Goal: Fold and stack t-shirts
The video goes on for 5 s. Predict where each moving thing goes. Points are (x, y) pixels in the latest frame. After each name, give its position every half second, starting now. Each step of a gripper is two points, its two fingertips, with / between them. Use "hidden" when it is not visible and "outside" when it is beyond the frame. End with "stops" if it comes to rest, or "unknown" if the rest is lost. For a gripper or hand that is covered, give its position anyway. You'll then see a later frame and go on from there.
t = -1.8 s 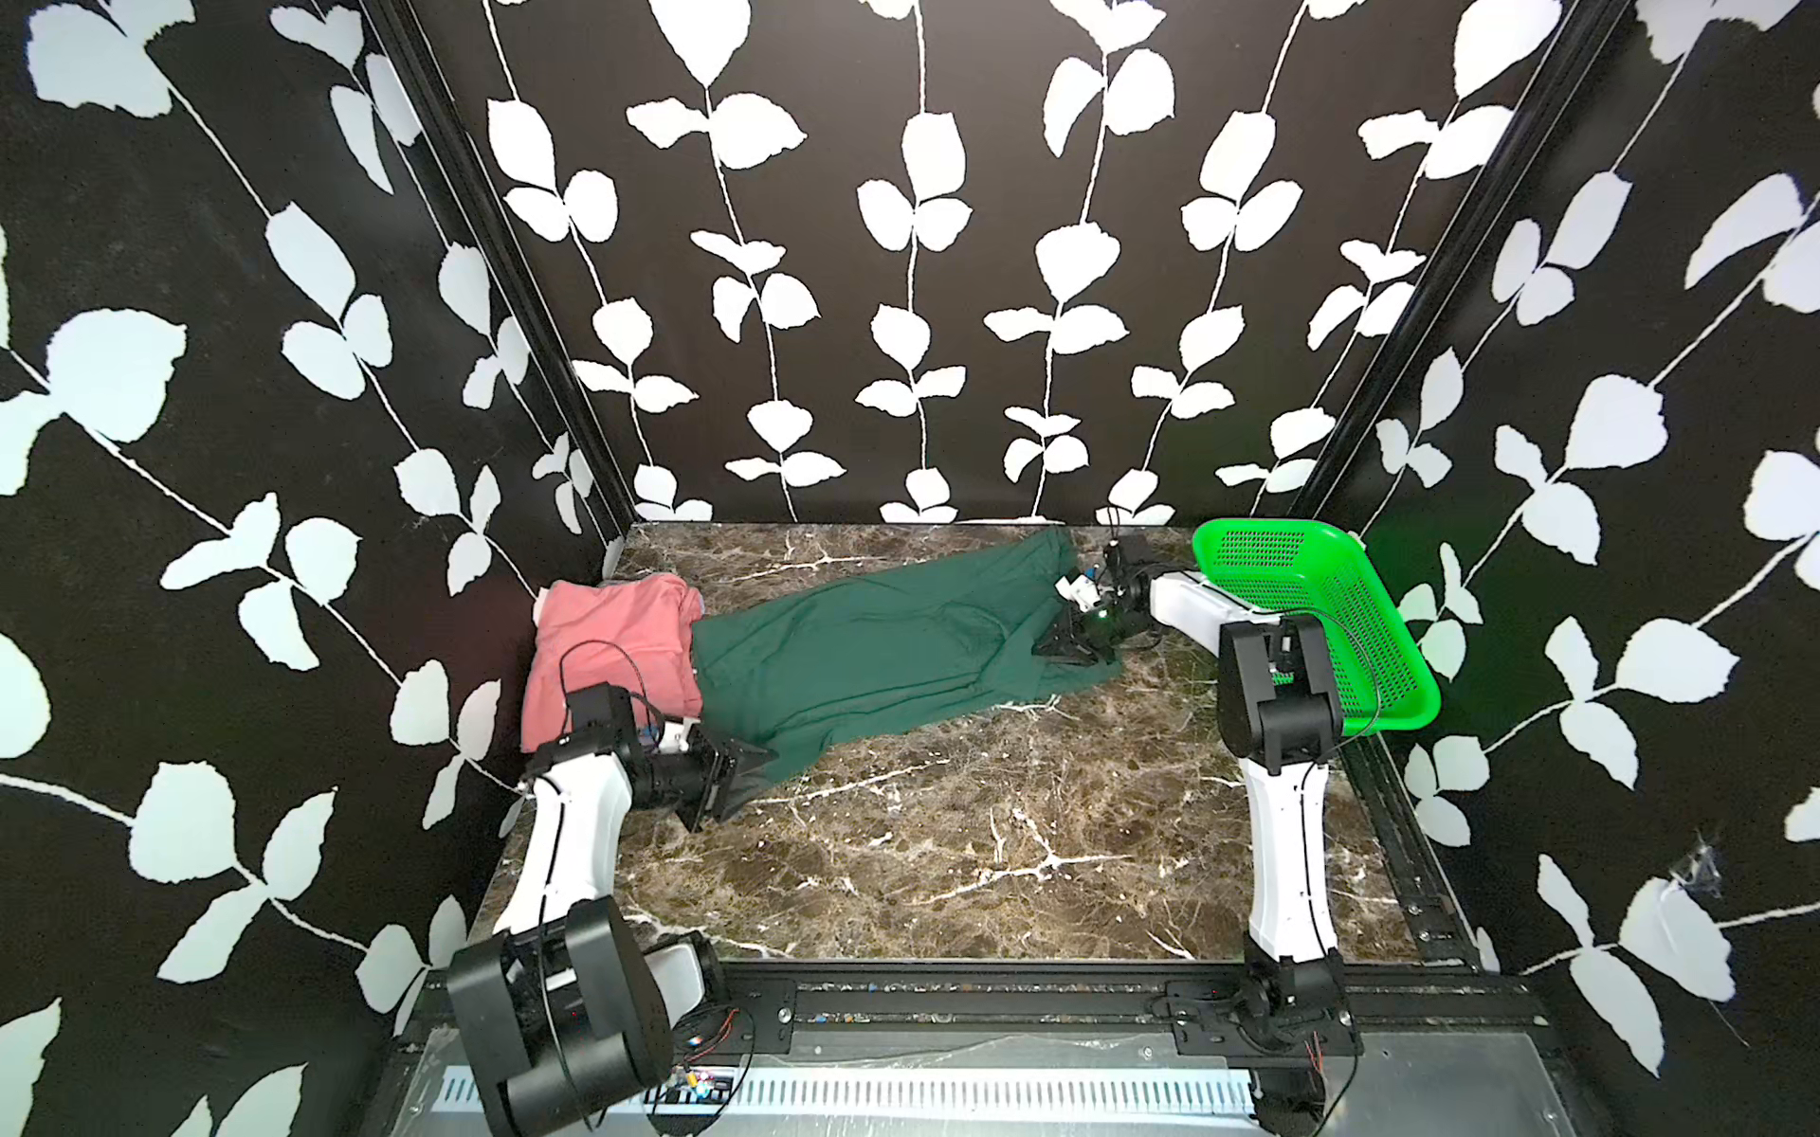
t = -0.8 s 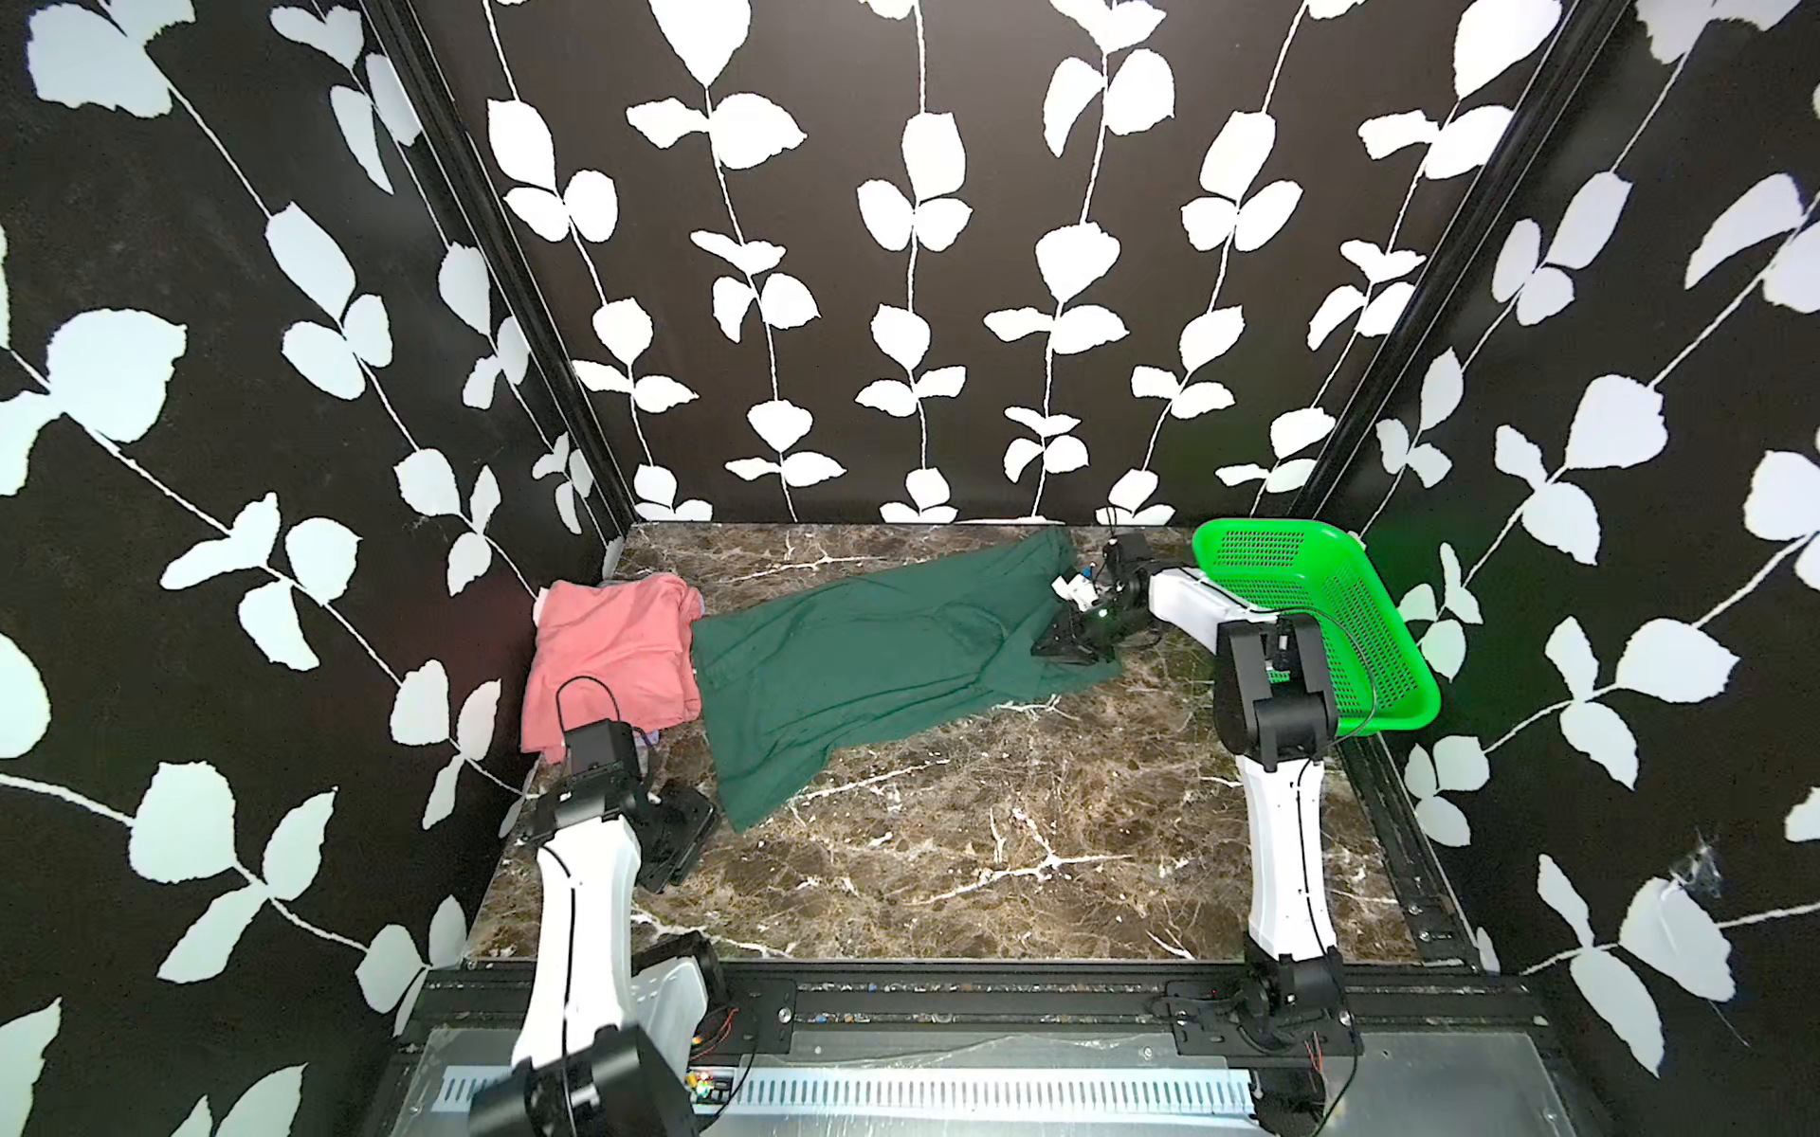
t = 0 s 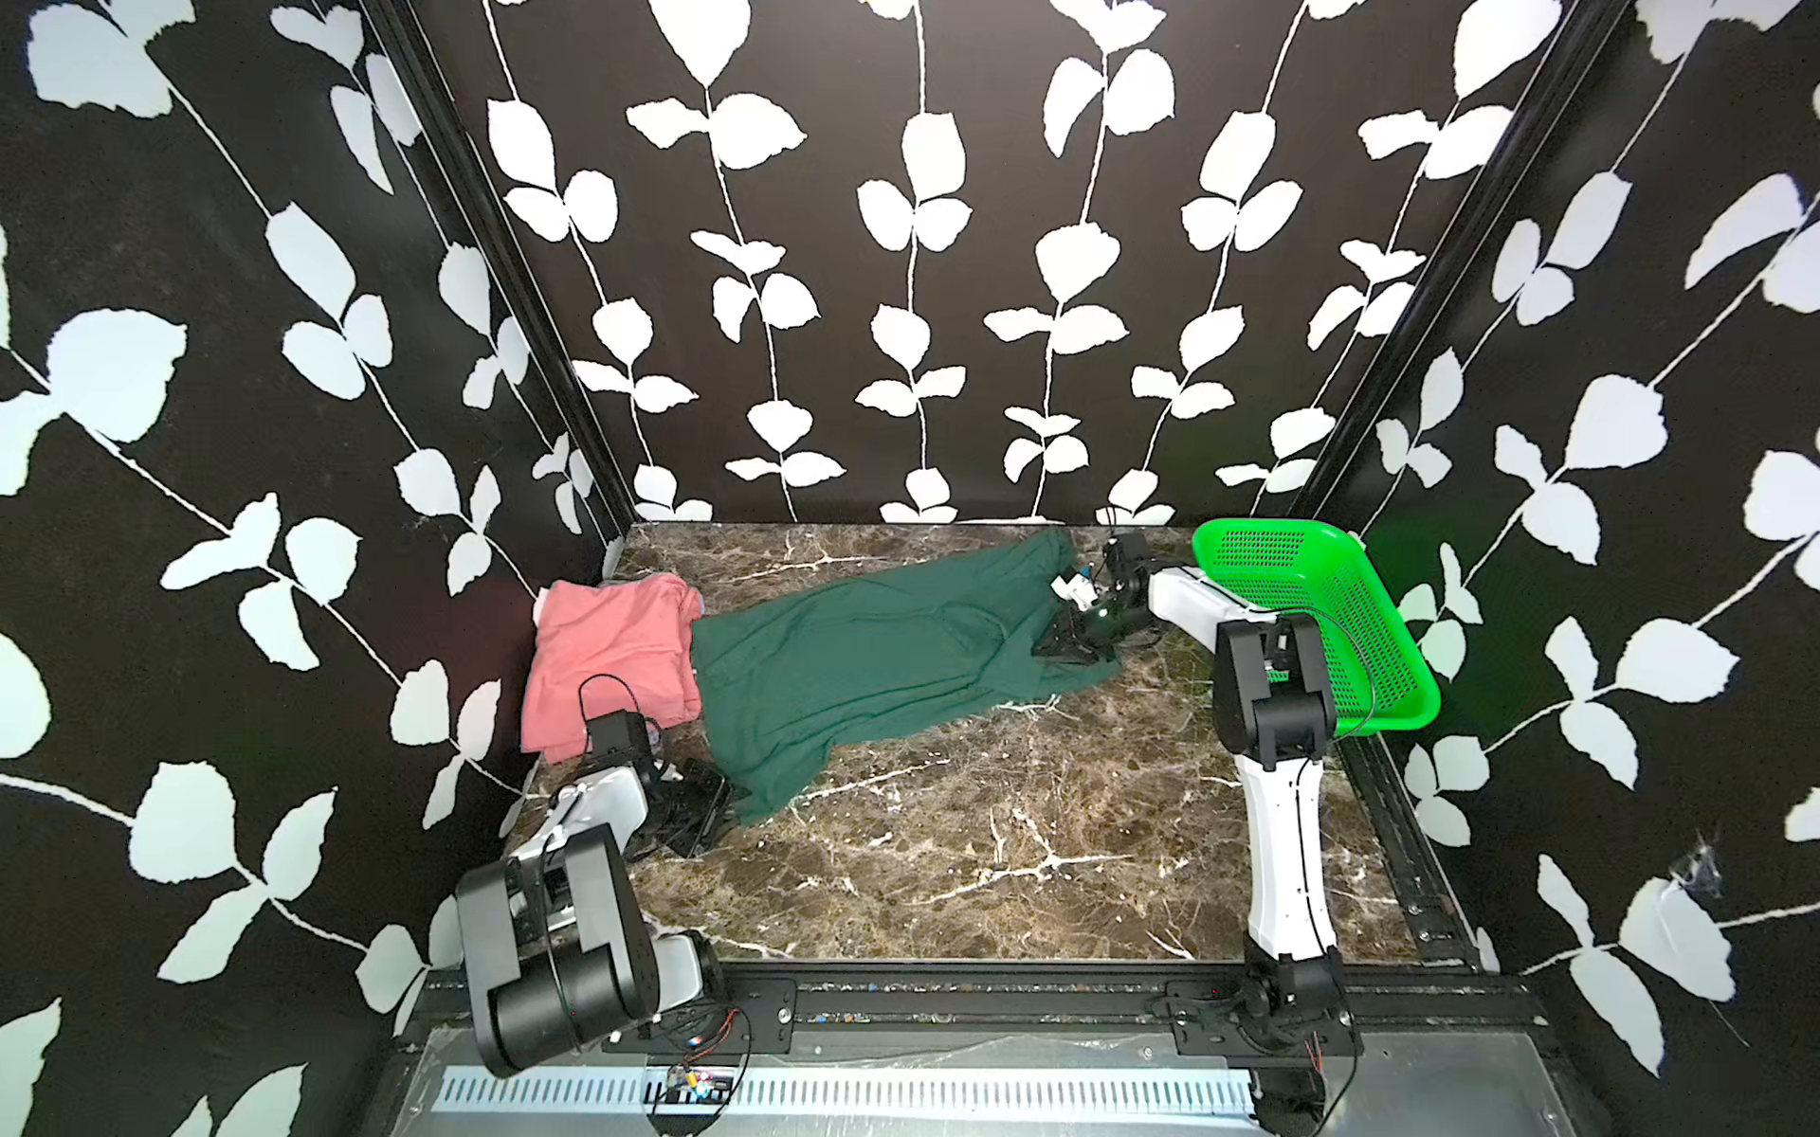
left gripper: (742, 793)/(719, 836) (745, 804)/(728, 833) (734, 799)/(721, 824) (728, 792)/(717, 814) (726, 772)/(717, 793) (732, 747)/(723, 762) (702, 731)/(696, 742) (696, 696)/(690, 707) (704, 686)/(698, 697) stops
right gripper: (1032, 648)/(1046, 654) (1032, 648)/(1046, 654) (1032, 648)/(1046, 654) (1032, 648)/(1046, 654) (1032, 648)/(1046, 654) (1032, 648)/(1046, 654) (1032, 648)/(1046, 654) (1030, 648)/(1044, 654) (1034, 662)/(1048, 667) (1039, 674)/(1053, 679) (1048, 682)/(1063, 688)

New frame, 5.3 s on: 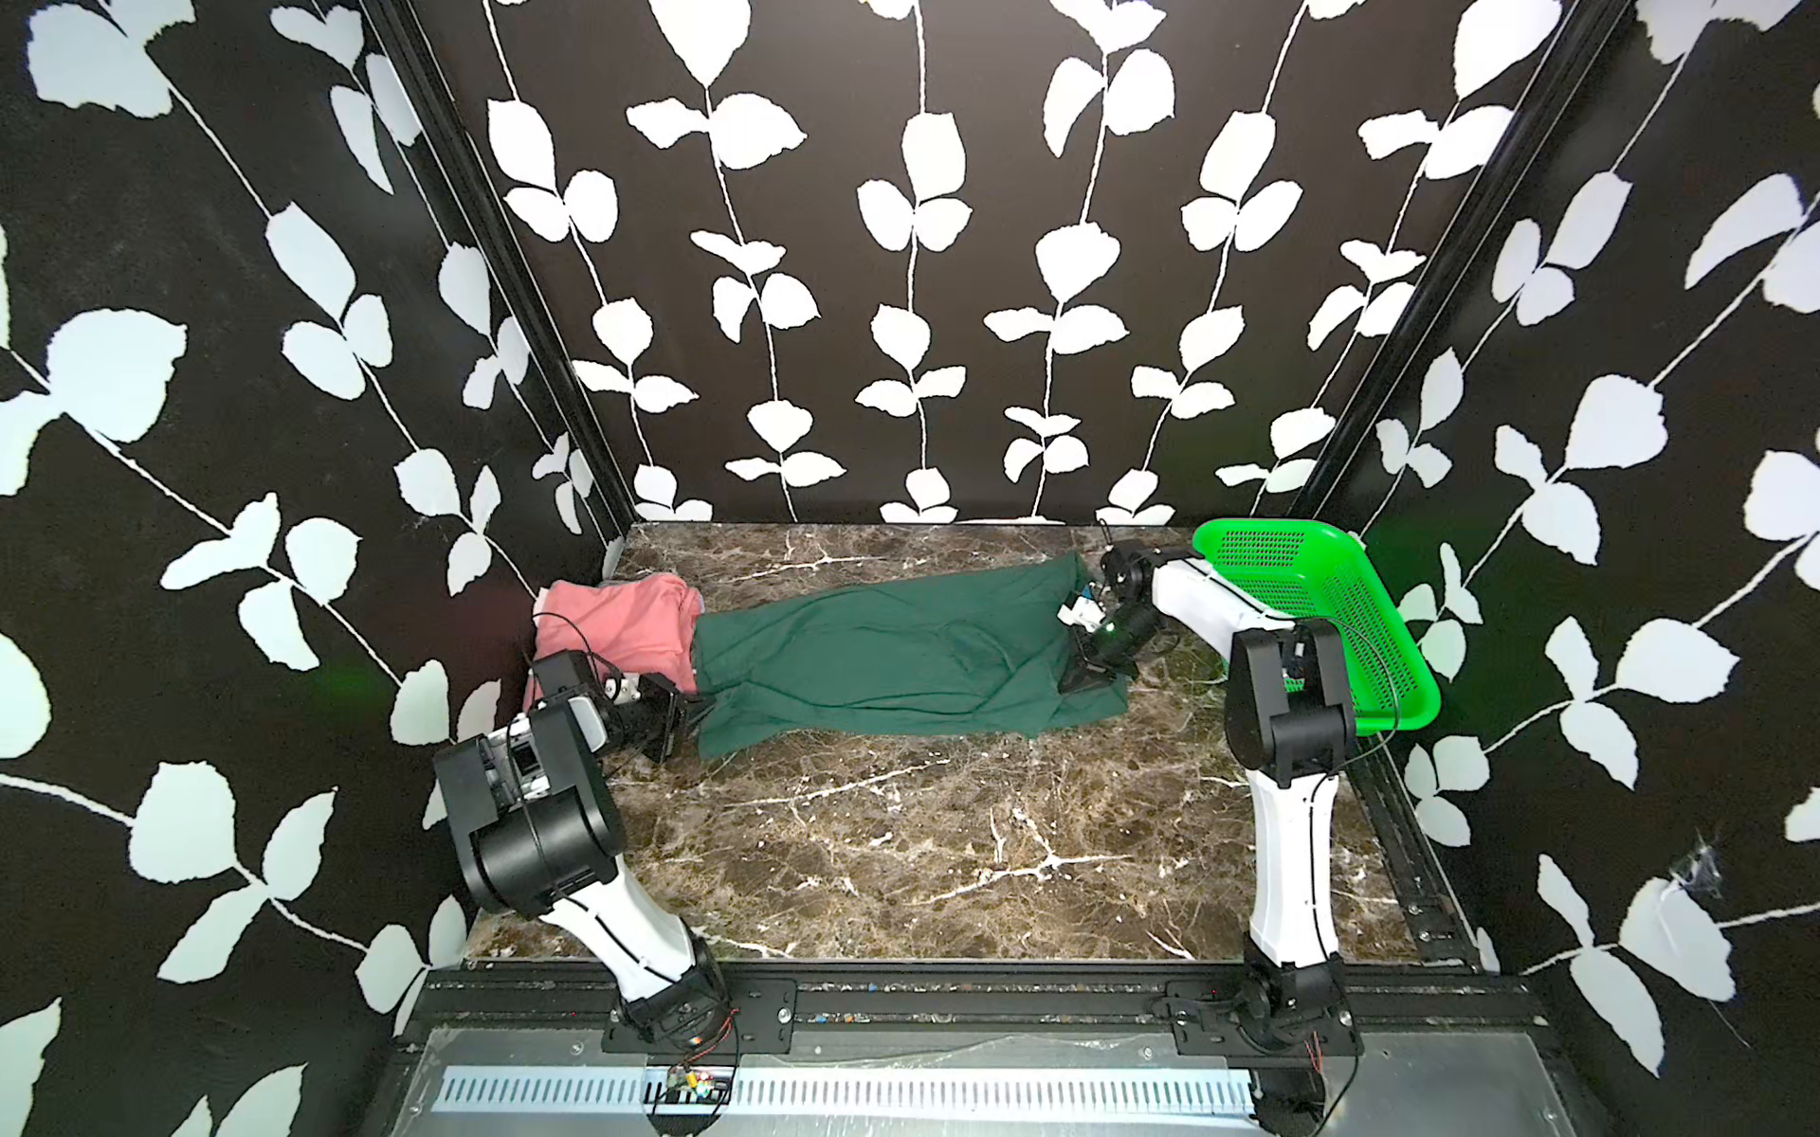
dark green t-shirt: (907, 654) (907, 651) (907, 645) (913, 640) (913, 640) (913, 640) (913, 640) (913, 640) (913, 640) (916, 640) (953, 651)
left gripper: (717, 694)/(711, 705) (717, 694)/(711, 705) (719, 694)/(714, 708) (725, 694)/(717, 719) (743, 686)/(725, 725) (777, 690)/(745, 724) (789, 707)/(749, 745) (798, 696)/(754, 735) (793, 654)/(754, 691) (788, 645)/(748, 677) (859, 691)/(836, 696)
right gripper: (1058, 685)/(1072, 691) (1046, 614)/(1061, 620) (1035, 603)/(1049, 608) (1032, 571)/(1072, 594) (1025, 617)/(1061, 628) (1019, 632)/(1052, 638) (1003, 607)/(1036, 617) (990, 600)/(1025, 615) (990, 623)/(1027, 631) (955, 665)/(990, 674) (1010, 668)/(1038, 674)

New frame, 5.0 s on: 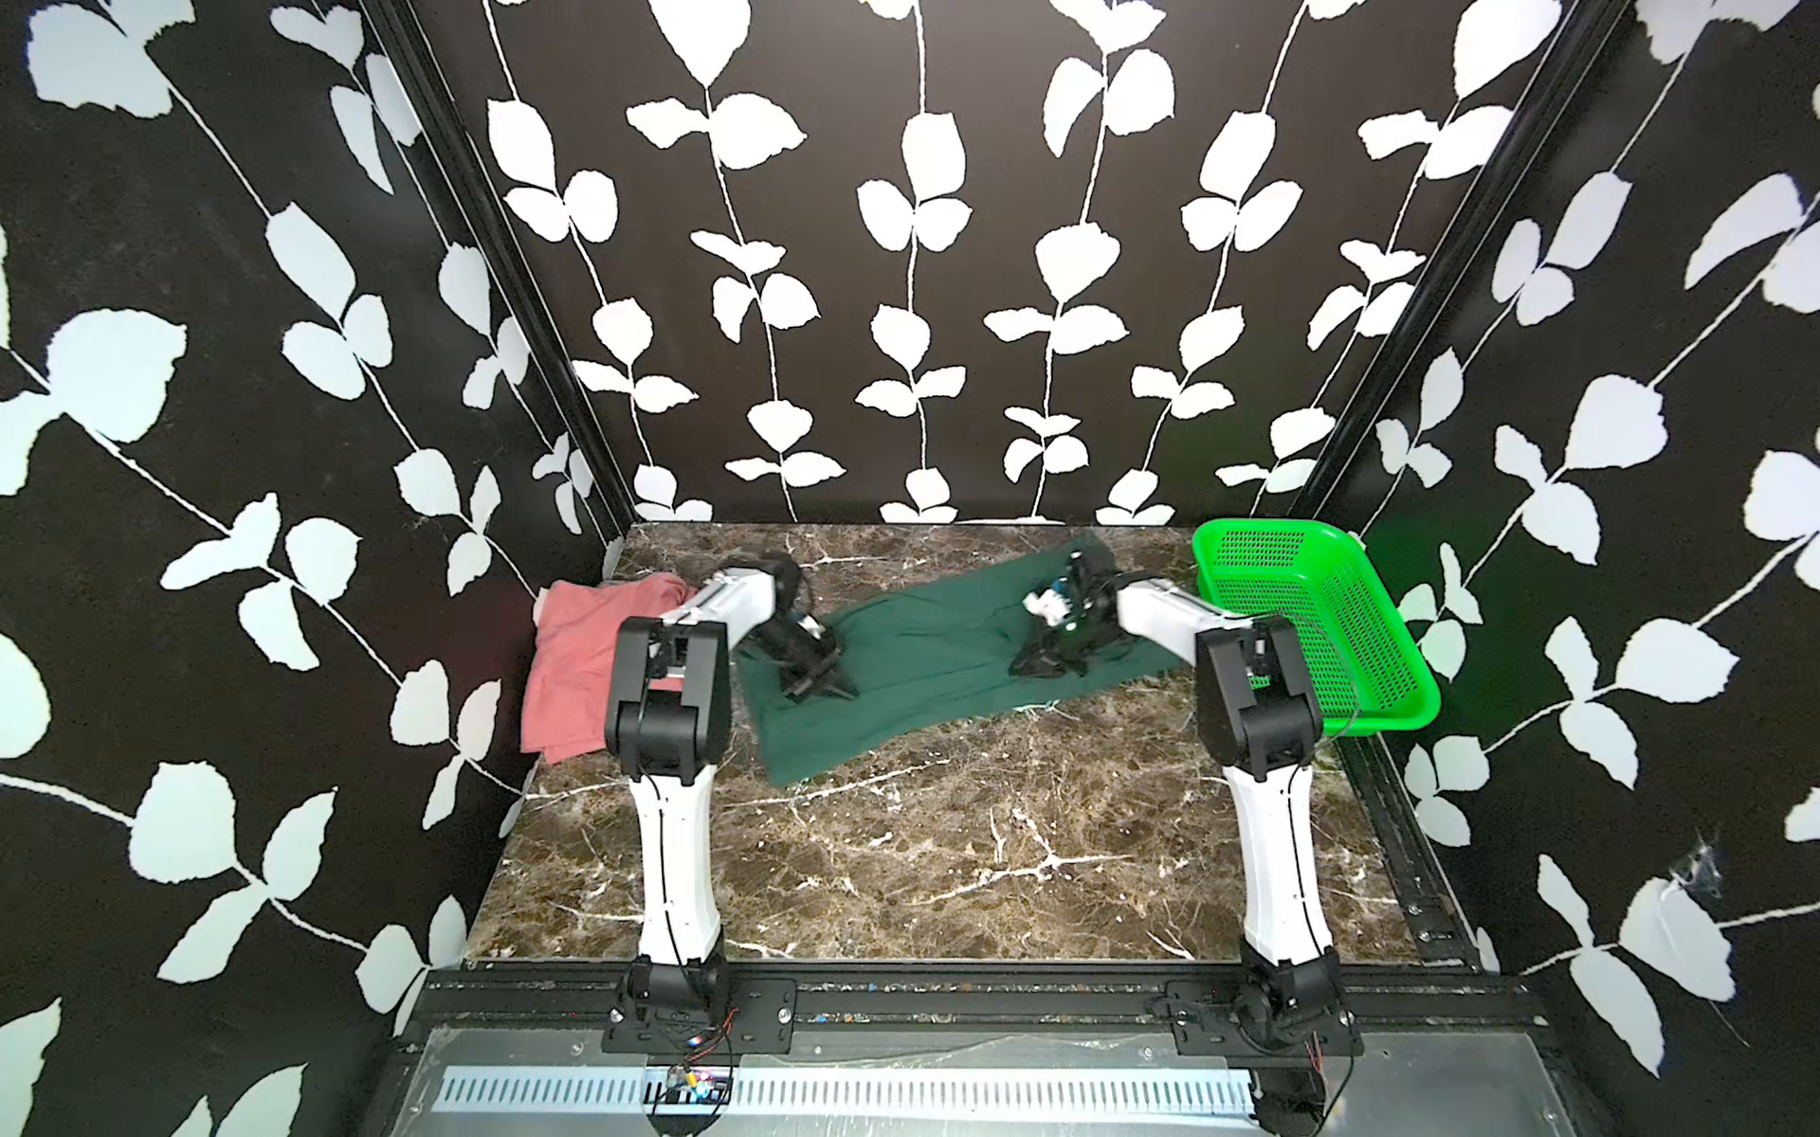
dark green t-shirt: (953, 651) (981, 637) (979, 637) (988, 649) (997, 677) (1001, 699) stops
left gripper: (859, 691)/(836, 696) (901, 659)/(867, 662) (849, 650)/(812, 661) (871, 702)/(833, 704) (897, 758)/(860, 749) (916, 748)/(879, 739) (912, 691)/(875, 688) stops
right gripper: (1010, 668)/(1038, 674) (1049, 623)/(1075, 625) (983, 633)/(1016, 639) (941, 658)/(974, 664) (969, 707)/(1000, 709) (1015, 748)/(1046, 739) (973, 709)/(1008, 711) (952, 692)/(989, 697) stops

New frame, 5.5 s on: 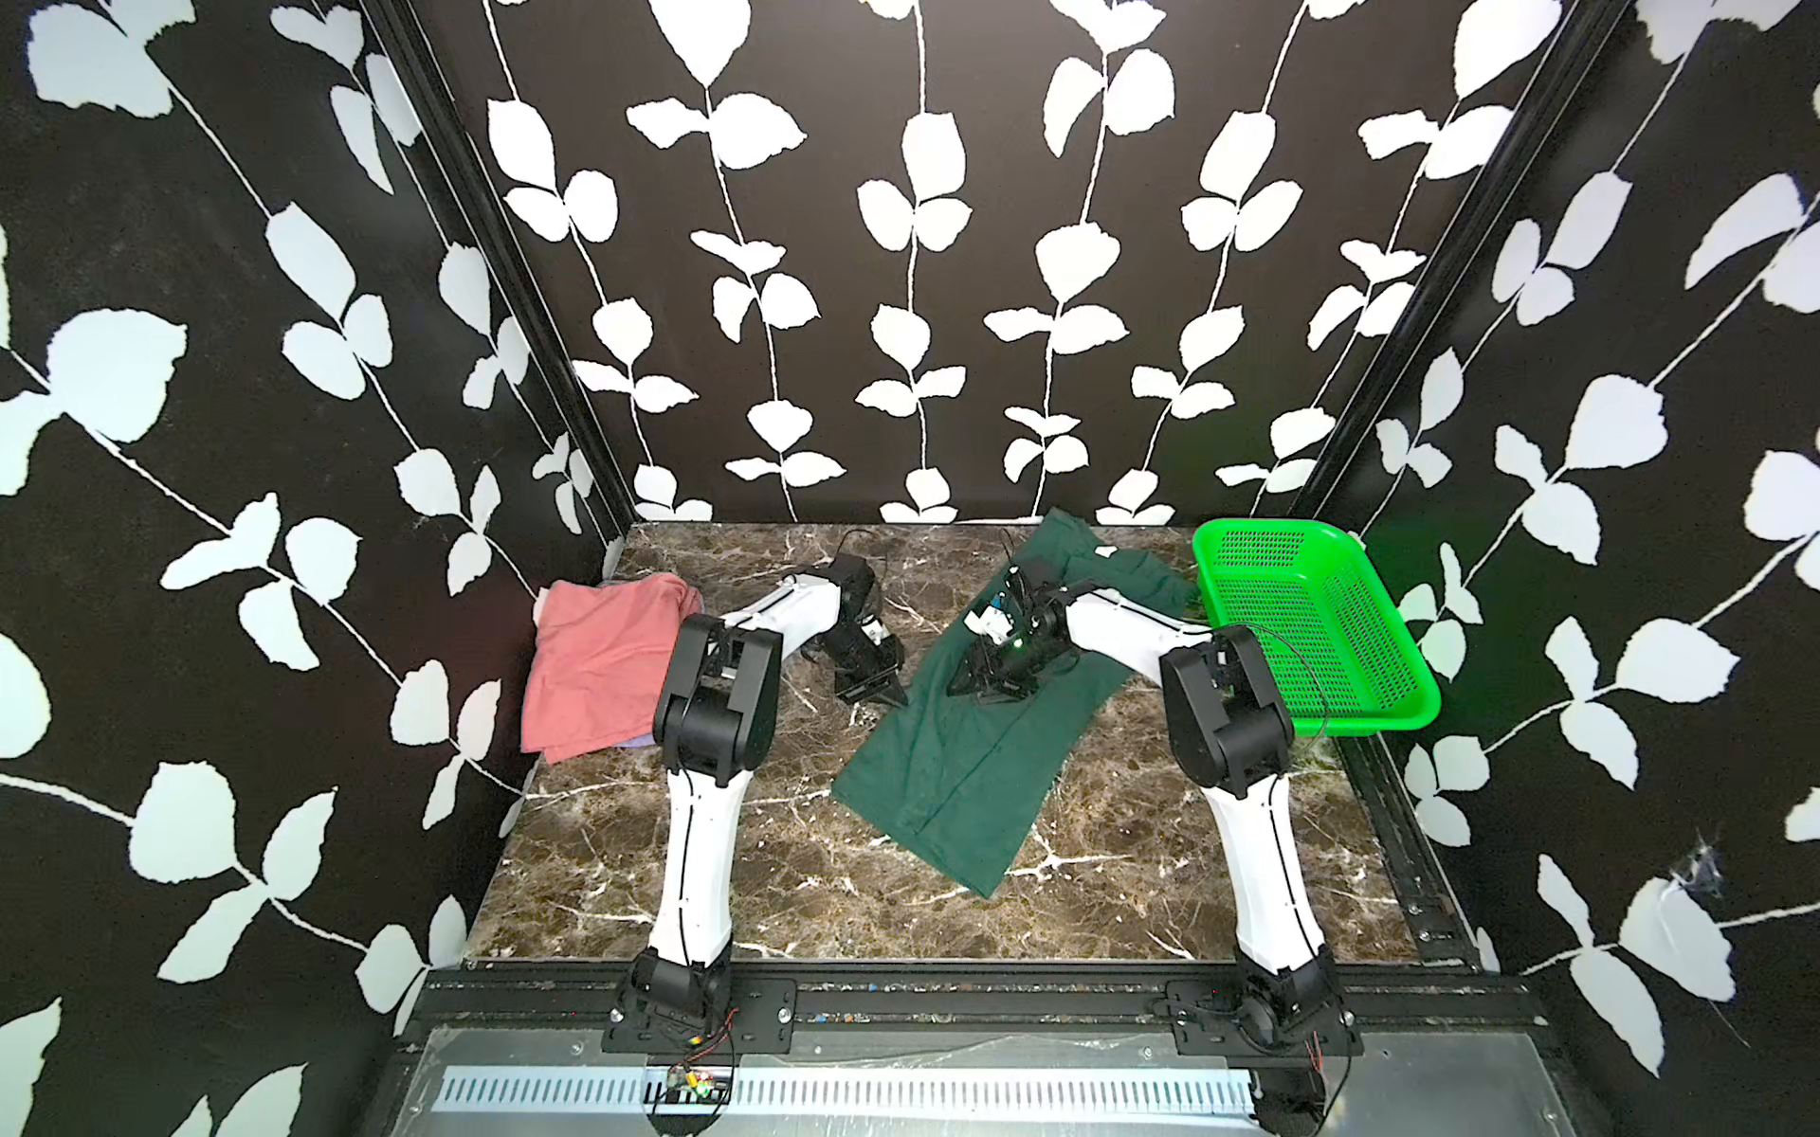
left gripper: (907, 699)/(879, 702) (909, 701)/(887, 704) (913, 705)/(895, 708) (916, 708)/(903, 711) (917, 709)/(905, 712) (917, 711)/(906, 713) (917, 712)/(906, 715) (920, 715)/(908, 718) (932, 714)/(919, 717) (960, 680)/(939, 684) (977, 635)/(945, 641)
right gripper: (947, 691)/(981, 696) (946, 685)/(974, 689) (950, 680)/(967, 683) (961, 682)/(975, 685) (975, 696)/(989, 699) (993, 712)/(1008, 713) (1007, 713)/(1021, 713) (1012, 706)/(1029, 707) (1024, 698)/(1044, 700) (1066, 670)/(1089, 672) (1104, 622)/(1132, 628)

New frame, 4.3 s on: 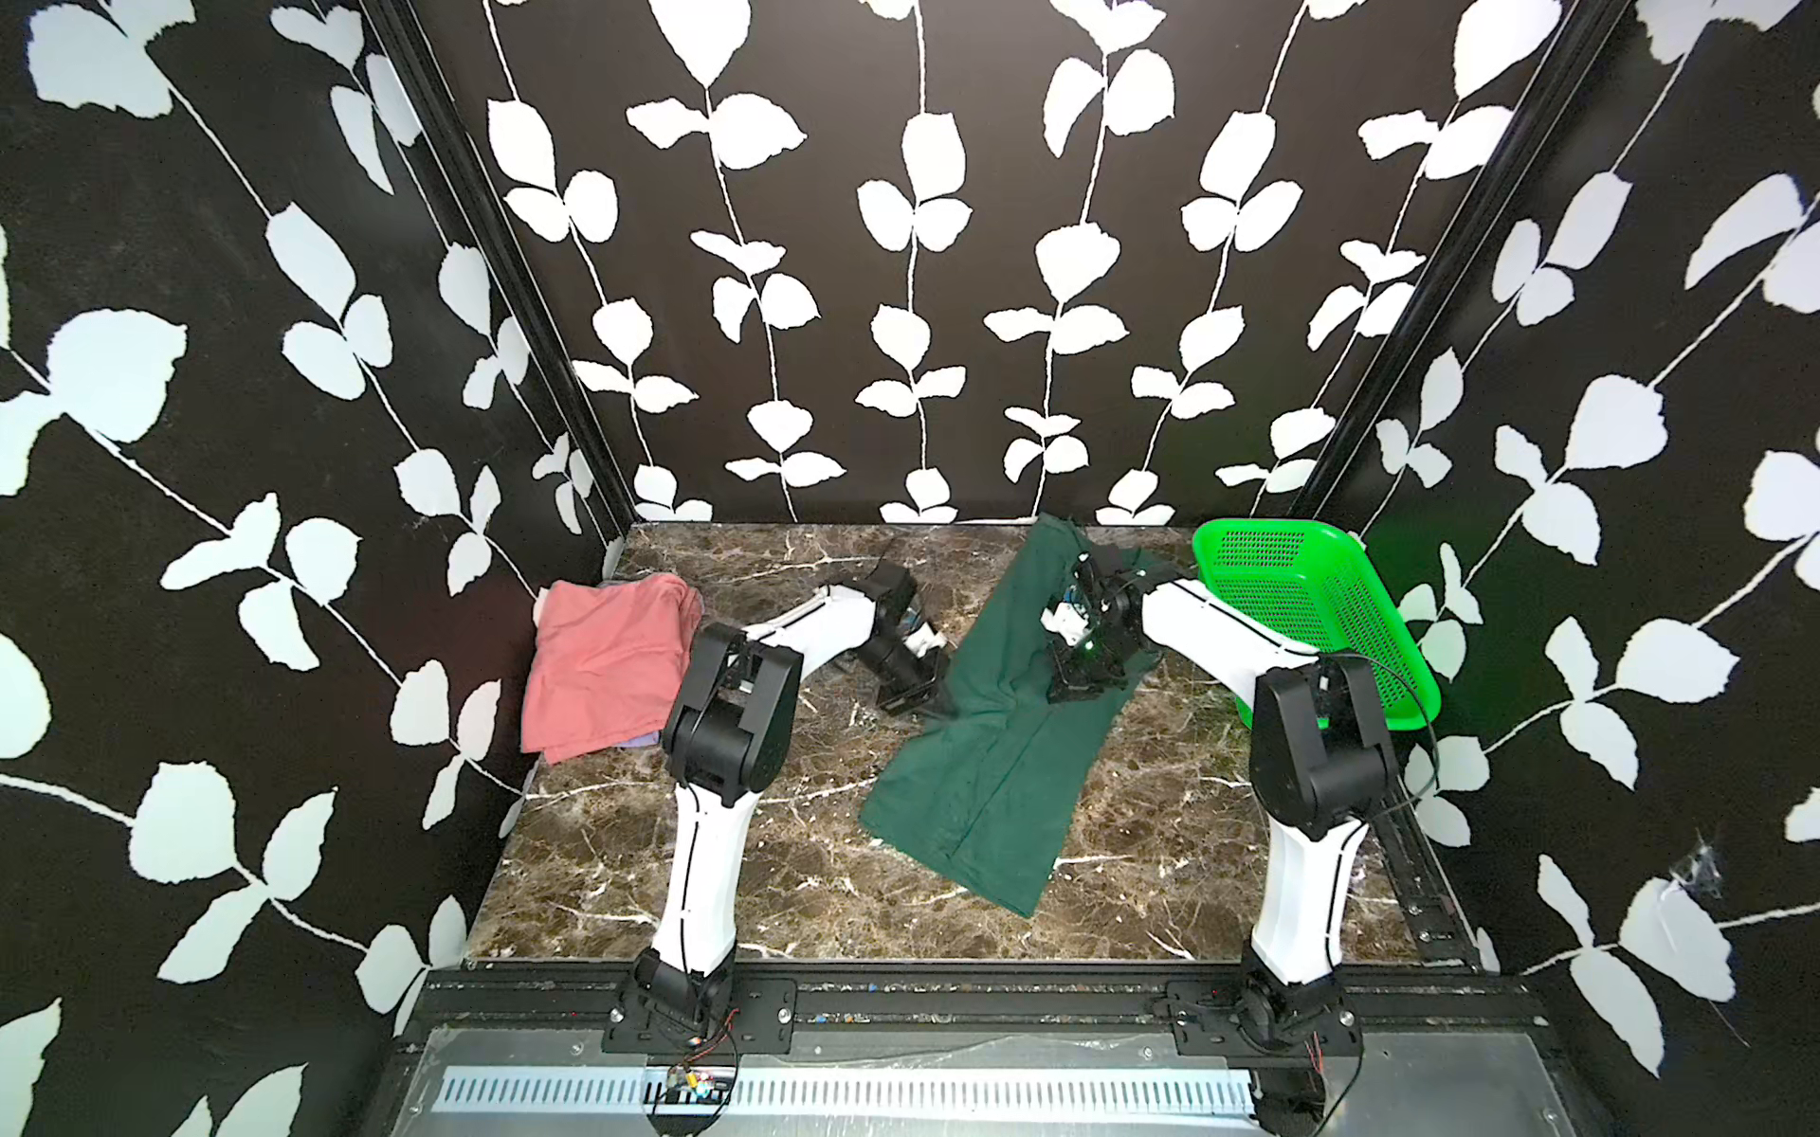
dark green t-shirt: (1018, 713) (1018, 713) (1011, 717) (942, 767) (907, 801) (906, 806) (938, 751) (965, 710) (980, 706) stops
left gripper: (953, 711)/(938, 713) (975, 620)/(941, 625) (980, 665)/(952, 670) (967, 704)/(941, 702) (899, 742)/(873, 745) (835, 760)/(804, 782) (863, 737)/(839, 751) (892, 736)/(871, 746) (922, 798)/(898, 815) (965, 820)/(935, 838) (959, 846)/(930, 860)
right gripper: (1046, 696)/(1066, 696) (1106, 617)/(1135, 623) (1093, 633)/(1119, 639) (982, 659)/(1003, 666) (965, 666)/(988, 672) (974, 719)/(999, 719) (988, 675)/(1010, 677) (1008, 661)/(1029, 663) (1046, 730)/(1072, 730) (1079, 778)/(1108, 782) (1111, 814)/(1134, 823)

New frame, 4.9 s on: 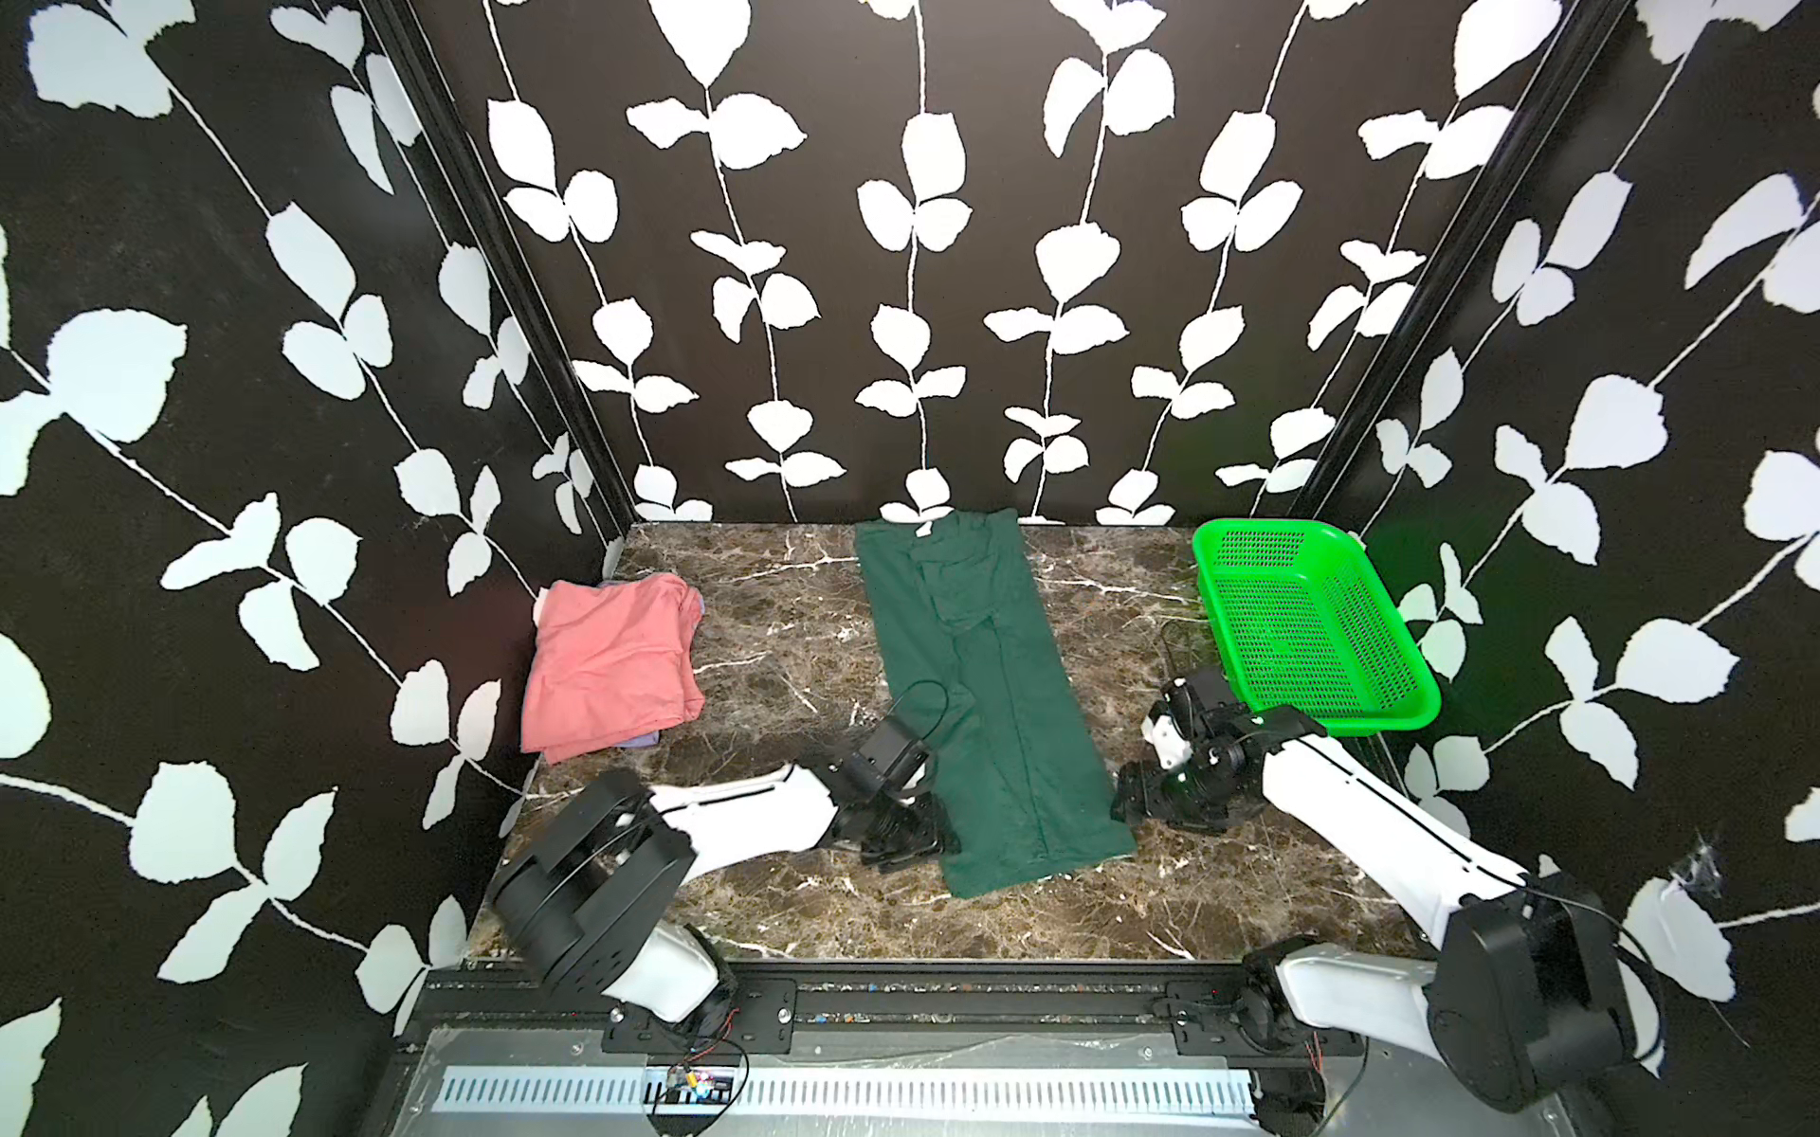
left gripper: (958, 844)/(930, 858) (963, 856)/(932, 873) (980, 870)/(951, 887) (982, 881)/(960, 892) (962, 894)/(949, 901) (945, 900)/(932, 908) (931, 885)/(917, 896) (914, 858)/(902, 869) (931, 775)/(916, 783) (970, 713)/(956, 718) (950, 727)/(936, 730)
right gripper: (1112, 813)/(1135, 821) (1105, 822)/(1130, 831) (1103, 824)/(1127, 831) (1112, 831)/(1128, 836) (1117, 839)/(1129, 845) (1122, 866)/(1133, 872) (1137, 863)/(1148, 871) (1118, 813)/(1130, 822) (1086, 765)/(1097, 773) (1063, 709)/(1074, 715) (1058, 697)/(1069, 702)

